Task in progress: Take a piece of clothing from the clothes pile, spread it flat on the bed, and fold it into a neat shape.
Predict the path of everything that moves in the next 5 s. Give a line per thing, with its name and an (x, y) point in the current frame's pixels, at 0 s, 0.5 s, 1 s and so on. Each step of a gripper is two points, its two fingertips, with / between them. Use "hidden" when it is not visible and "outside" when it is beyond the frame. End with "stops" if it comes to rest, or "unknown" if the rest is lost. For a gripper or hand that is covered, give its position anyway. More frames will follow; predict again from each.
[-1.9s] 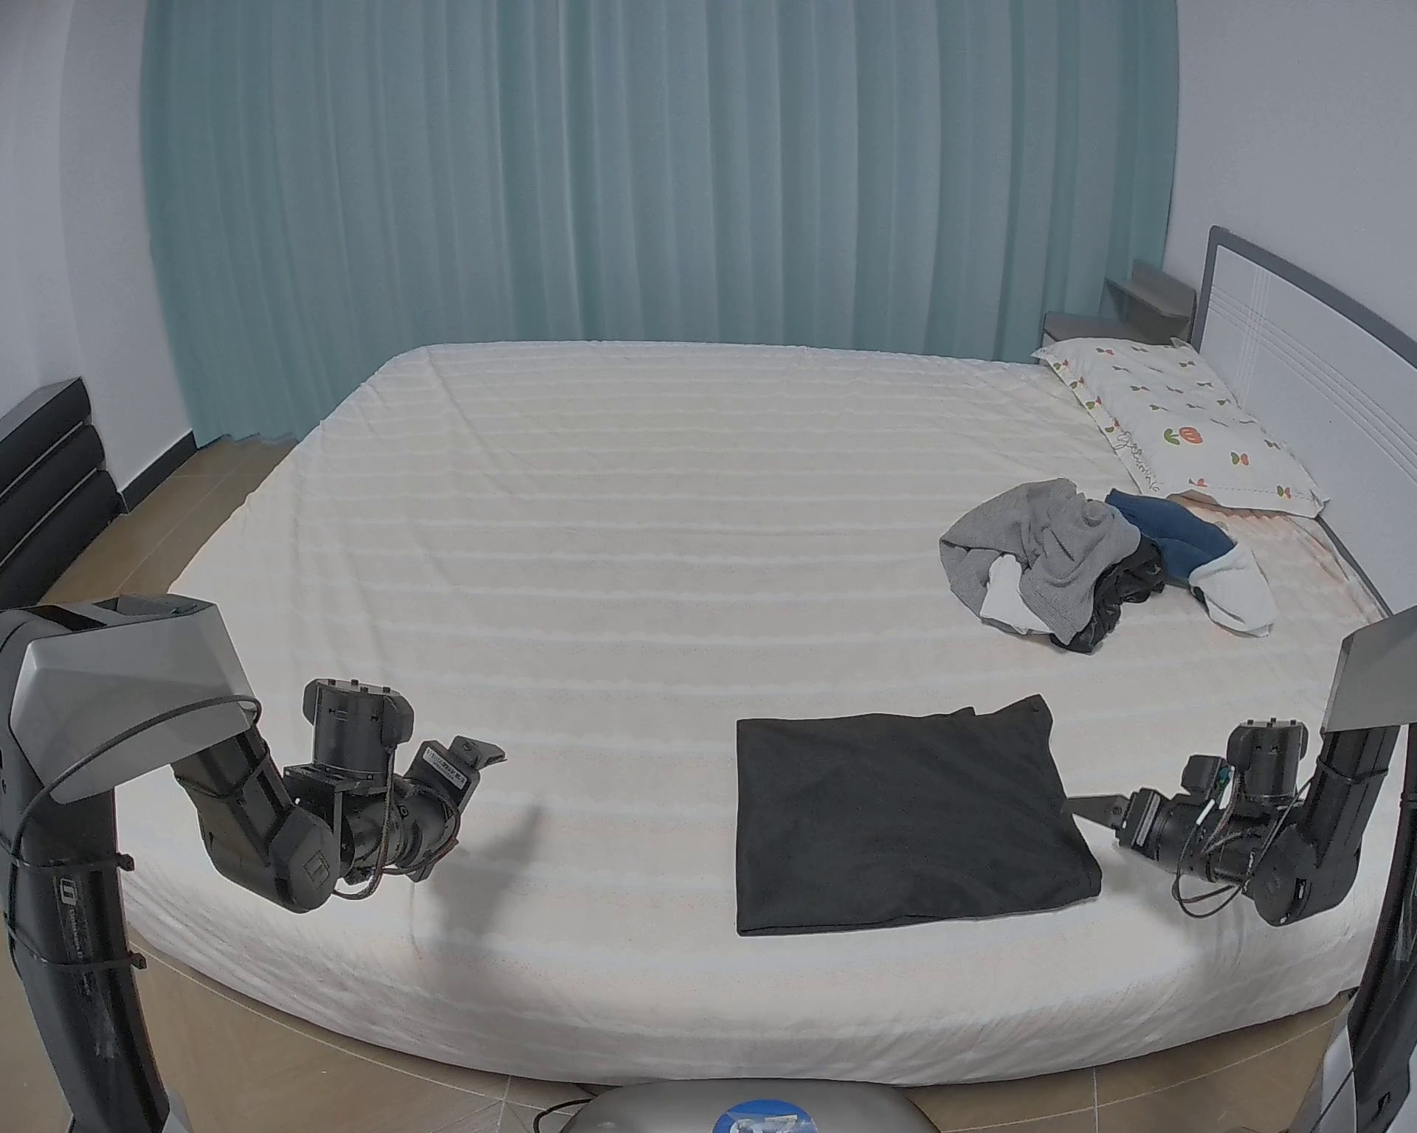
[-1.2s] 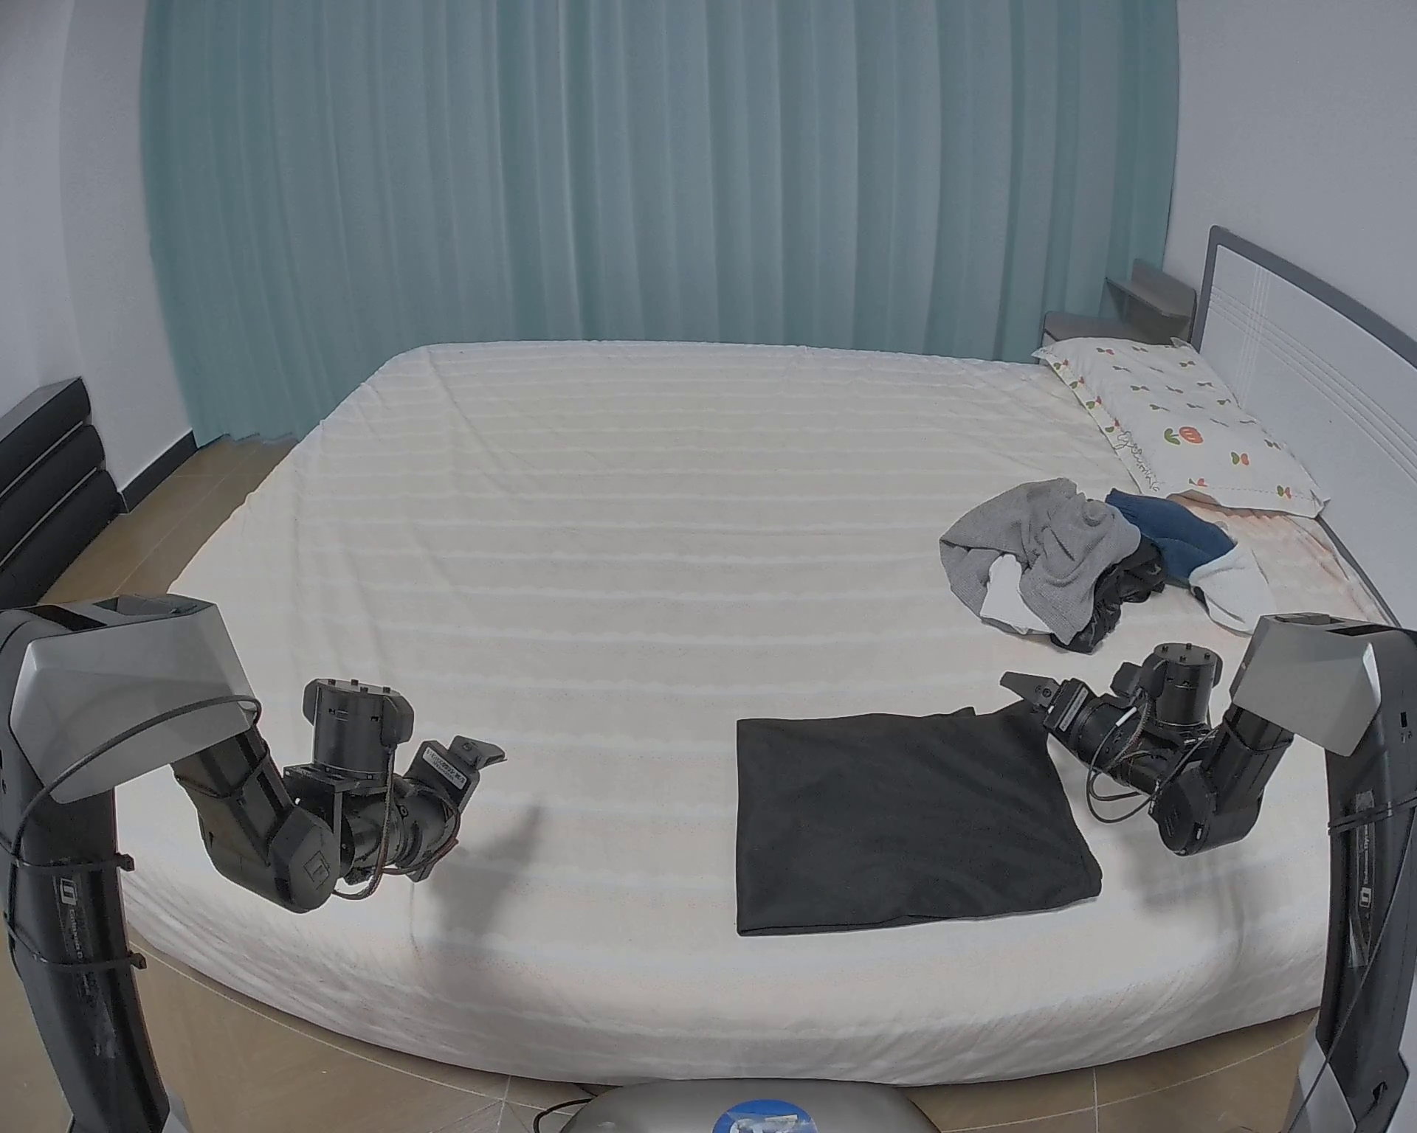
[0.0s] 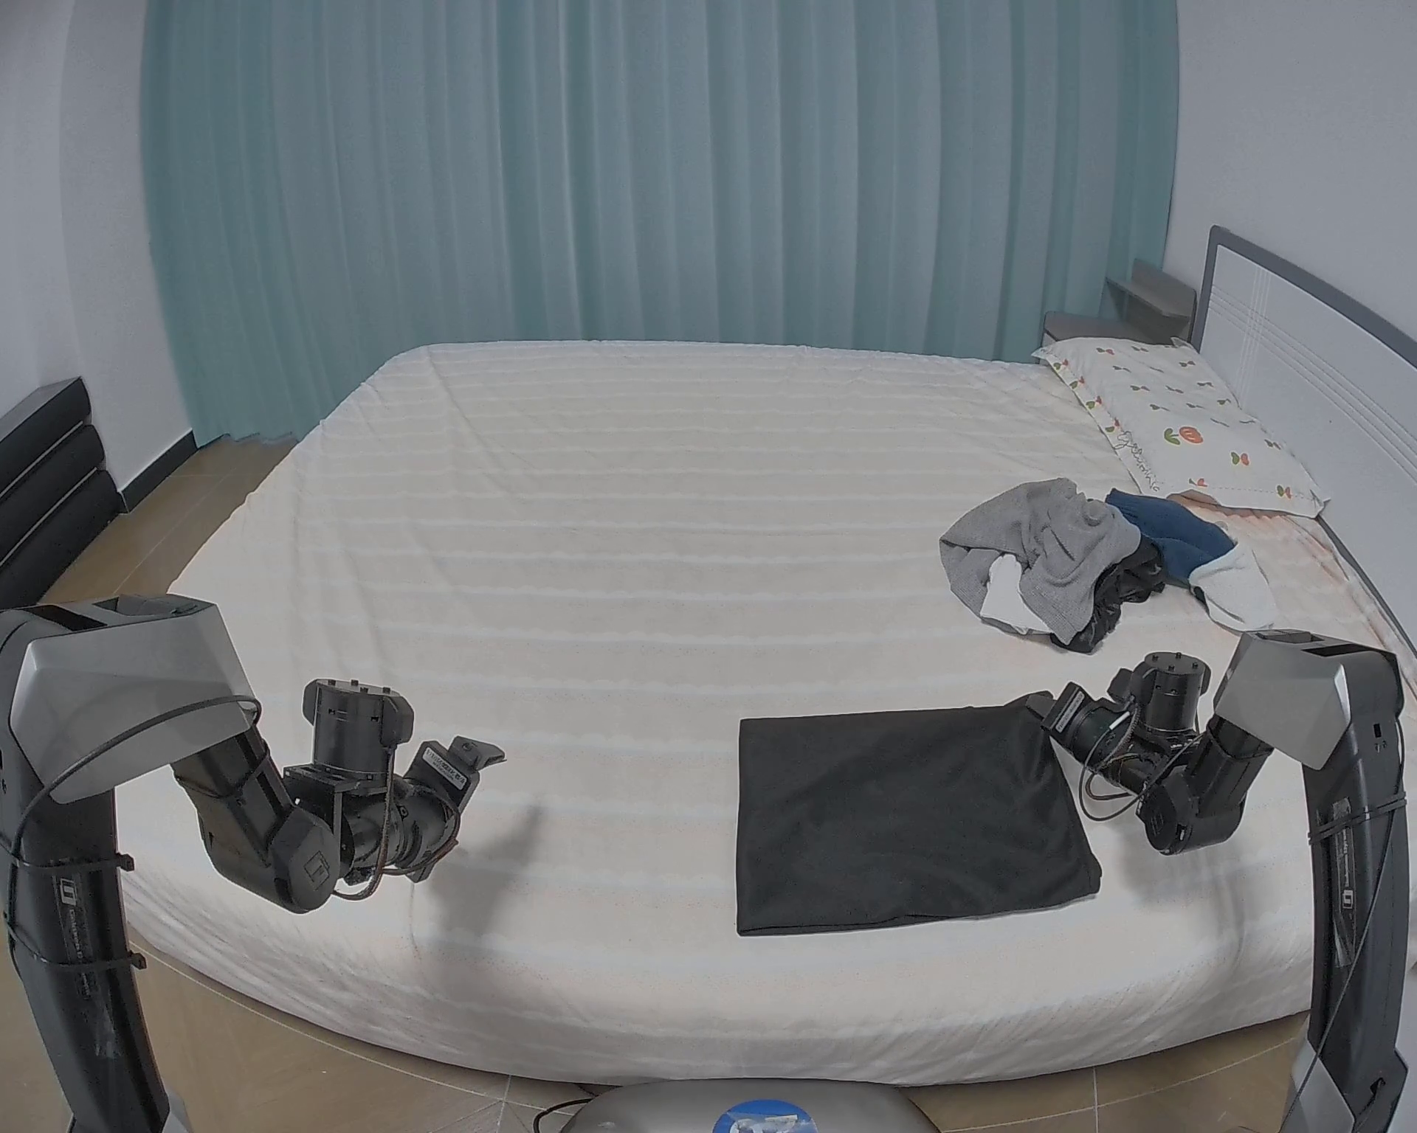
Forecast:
black folded garment: (908, 817) (908, 817) (908, 817) (908, 817) (908, 817) (908, 817) (910, 817) (910, 817) (906, 802) (904, 781) (858, 775)
robot's left gripper: (454, 836)/(499, 754) (454, 836)/(499, 755) (454, 836)/(499, 754) (454, 836)/(500, 755) (455, 836)/(500, 755) (455, 836)/(500, 754) (455, 837)/(502, 756) (472, 841)/(524, 763) (490, 843)/(541, 763) (501, 832)/(551, 751) (506, 821)/(556, 740)
robot's right gripper: (1038, 692)/(1040, 694) (1030, 682)/(1049, 699) (1025, 699)/(1068, 743) (1037, 779)/(1088, 807) (1052, 820)/(1103, 833) (1088, 850)/(1091, 850) (1070, 823)/(1124, 833) (1076, 704)/(1117, 751) (1105, 673)/(1130, 745) (1104, 700)/(1121, 777) (1101, 706)/(1116, 783)

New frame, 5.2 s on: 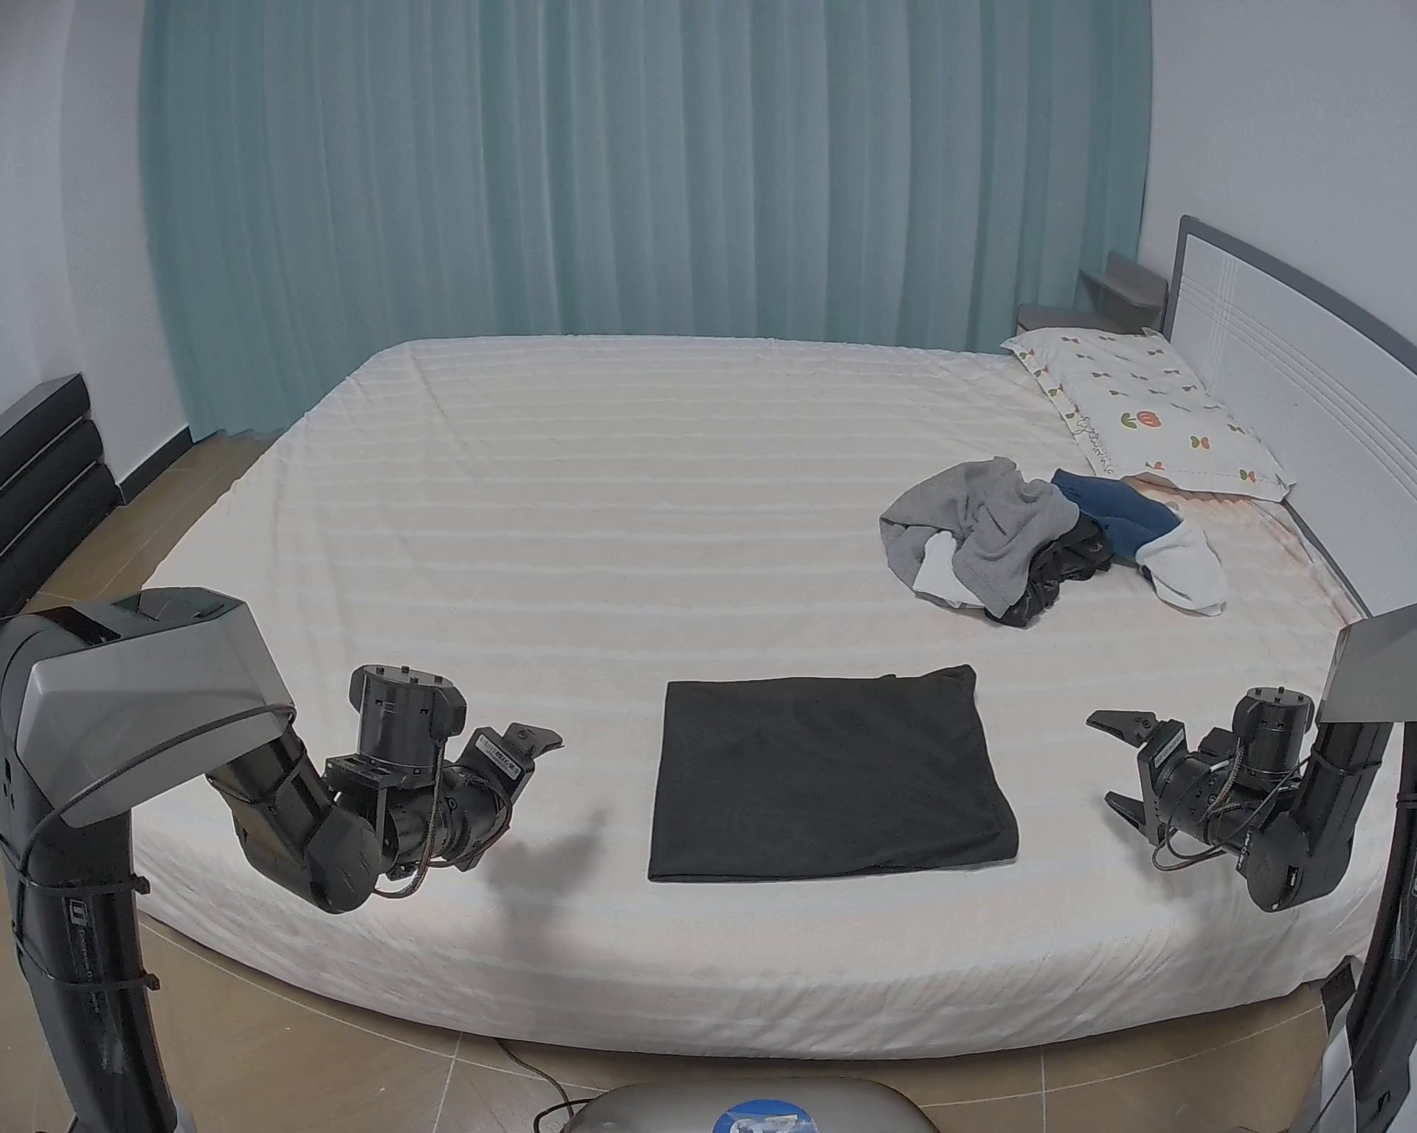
black folded garment: (828, 777) (764, 785) (726, 790) (726, 790) (726, 790) (726, 790) (722, 789) (705, 788) stops
robot's left gripper: (506, 820)/(557, 739) (526, 783)/(585, 711) (532, 782)/(602, 727) (545, 786)/(602, 740) (563, 770)/(568, 767) (560, 769)/(564, 765) (549, 762)/(553, 759) (532, 755)/(536, 751) (516, 755)/(520, 751) (515, 760)/(519, 756) (521, 774)/(534, 759)

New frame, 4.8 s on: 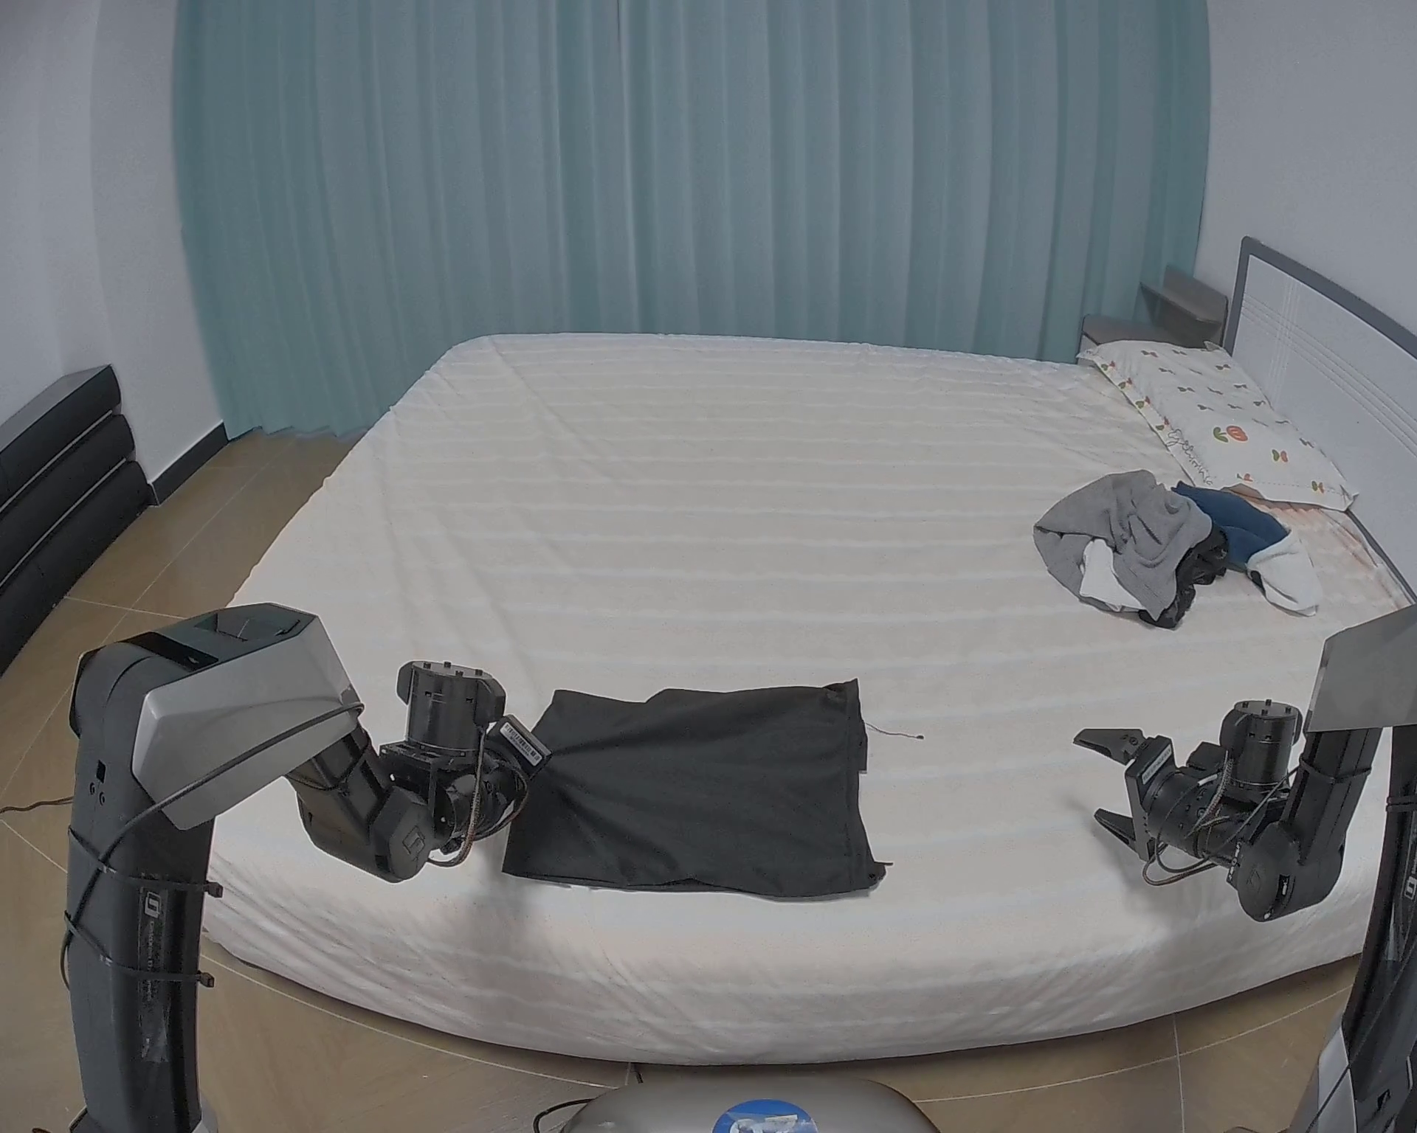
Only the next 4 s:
robot's left gripper: (521, 761)/(525, 757) (492, 795)/(552, 727) (429, 753)/(486, 681) (368, 656)/(438, 582) (257, 587)/(352, 524) (59, 588)/(149, 537) outside outside outside/(78, 924)
robot's right gripper: (1086, 729)/(1103, 803) (1086, 729)/(1103, 804) (1091, 701)/(1117, 768) (1143, 651)/(1183, 709) (1256, 619)/(1304, 655) (1351, 788)/(1390, 770) (1393, 920)/outside outside (1338, 946)/(1416, 885)

